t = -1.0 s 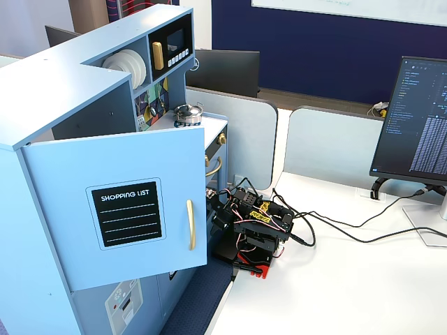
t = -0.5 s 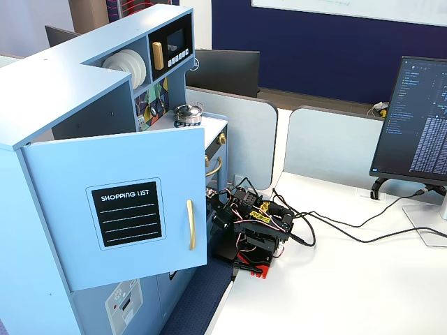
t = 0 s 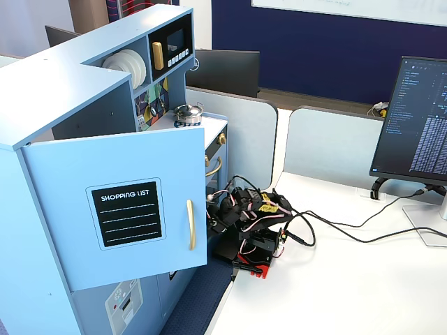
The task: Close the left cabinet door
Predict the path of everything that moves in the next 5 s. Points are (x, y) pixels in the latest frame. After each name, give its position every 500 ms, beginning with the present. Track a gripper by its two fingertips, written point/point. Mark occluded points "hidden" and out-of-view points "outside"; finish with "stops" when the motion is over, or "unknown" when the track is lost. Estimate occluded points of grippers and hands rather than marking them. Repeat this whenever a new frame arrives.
light blue cabinet door with shopping list: (126, 209) (126, 209) (128, 214) (128, 214) (128, 214) (127, 212) (122, 201) (101, 187) (95, 182) stops
black robot gripper: (193, 239)/(198, 246) (202, 255)/(208, 263) (210, 265)/(217, 271) (232, 276)/(240, 278) (227, 297)/(236, 303) (204, 301)/(213, 308) (169, 276)/(176, 285) (129, 226)/(133, 236) (147, 212)/(149, 220) (168, 218)/(171, 224) (186, 225)/(189, 230)

